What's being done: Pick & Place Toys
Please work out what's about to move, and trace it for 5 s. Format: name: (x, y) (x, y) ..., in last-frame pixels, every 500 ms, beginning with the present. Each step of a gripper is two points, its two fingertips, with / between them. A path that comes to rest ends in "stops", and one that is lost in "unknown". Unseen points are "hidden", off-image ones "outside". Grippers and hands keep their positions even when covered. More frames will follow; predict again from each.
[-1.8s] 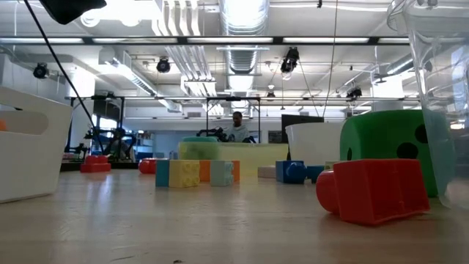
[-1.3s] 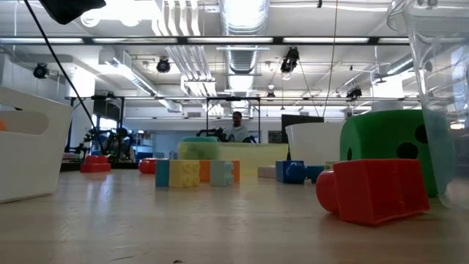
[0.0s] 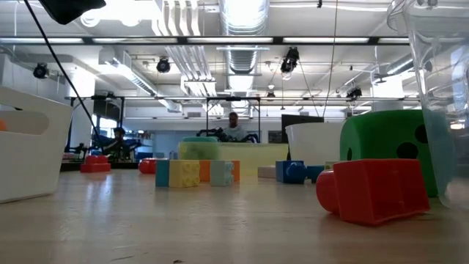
robot's left gripper: (104, 2)/outside (104, 2)/outside (104, 2)/outside (104, 2)/outside (104, 2)/outside (103, 2)/outside (104, 2)/outside (102, 7)/outside (100, 11)/outside (96, 14)/outside (77, 18)/outside
robot's right gripper: outside outside outside outside outside outside outside outside outside outside (331, 4)/(356, 18)

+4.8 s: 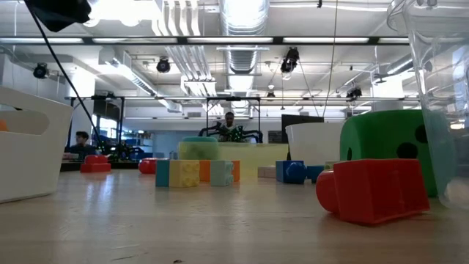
robot's left gripper: (86, 18)/outside (50, 11)/outside (18, 16)/outside (3, 10)/outside outside stops
robot's right gripper: outside (346, 48)/(378, 51) (331, 71)/(369, 72) (323, 90)/(363, 88) (327, 110)/(368, 104) (338, 105)/(377, 98) (355, 93)/(374, 97) (372, 113)/(381, 118) (367, 64)/(377, 75) (368, 74)/(383, 92) (358, 66)/(363, 88)

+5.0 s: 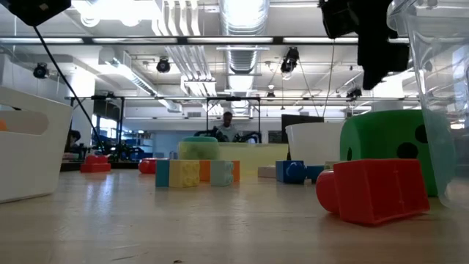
green foam die: (396, 153) (396, 153) (396, 153) (396, 153) (396, 153) (396, 153) (396, 153) (399, 151) (402, 149) (405, 149) (402, 146)
robot's right gripper: (358, 66)/(363, 88) (331, 54)/(340, 79) (330, 40)/(333, 71) (323, 68)/(331, 95) (346, 49)/(349, 100) (359, 81)/(359, 113) (365, 114)/(365, 138) (379, 126)/(376, 154) (381, 129)/(382, 157) (385, 136)/(388, 151) (370, 144)/(380, 154)

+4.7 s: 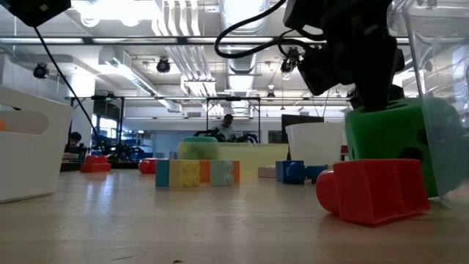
green foam die: (405, 149) (400, 145) (395, 132) (349, 79) (298, 65) (250, 72) (235, 91) (232, 116) (236, 124) (240, 132) (239, 134)
olive green toy block: (344, 172) (338, 171) (314, 178) (302, 181) stops
robot's left gripper: outside outside outside outside outside outside outside outside (53, 4)/outside stops
robot's right gripper: (378, 140)/(384, 153) (367, 144)/(379, 153) (362, 121)/(373, 127) (331, 61)/(342, 68) (281, 26)/(290, 33) (235, 44)/(244, 50) (228, 75)/(237, 79) (224, 104)/(234, 105) (231, 108)/(241, 108) (234, 118)/(244, 117) (242, 120)/(251, 119)

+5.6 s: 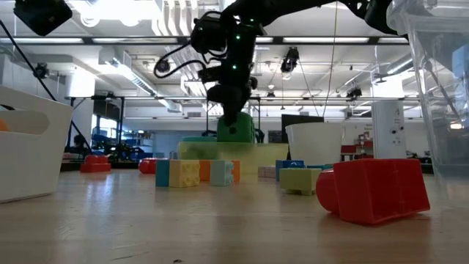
green foam die: (236, 133) (233, 140) (231, 148) (229, 150) (228, 150) (228, 150) (229, 154) (229, 154) (222, 154) (216, 154) (216, 154)
translucent yellow bin: (233, 158) (231, 158) (228, 158) (227, 158) (226, 158) (224, 158) (224, 158) (224, 158) (219, 158) (214, 158) (214, 158)
teal foam die: (199, 155) (197, 155) (195, 155) (193, 155) (191, 155) (189, 155) (188, 155) (188, 155) (184, 155) (180, 155) (180, 155)
robot's right gripper: (229, 120)/(233, 117) (226, 133)/(228, 128) (225, 141)/(226, 136) (223, 140)/(225, 135) (221, 141)/(226, 134) (217, 142)/(226, 130) (215, 121)/(226, 112) (243, 118)/(247, 117) (257, 134)/(257, 134) (242, 139)/(242, 139) (254, 122)/(254, 122)

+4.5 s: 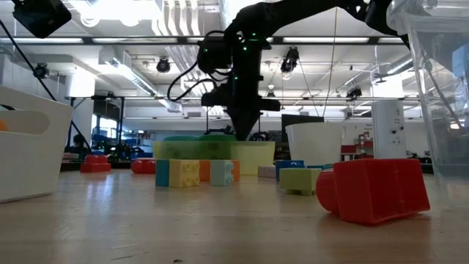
robot's left gripper: (52, 9)/outside (52, 10)/outside (55, 10)/outside (79, 0)/outside outside outside (133, 52)/(150, 34) (98, 110)/(124, 108) (94, 138)/(117, 142) (91, 148)/(116, 151) (85, 152)/(112, 156)
robot's right gripper: (242, 139)/(242, 139) (254, 122)/(254, 122) (277, 104)/(277, 104) (282, 81)/(282, 81) (281, 18)/(281, 18) (279, 20)/(279, 20) (298, 36)/(298, 36) (296, 42)/(296, 42) stops

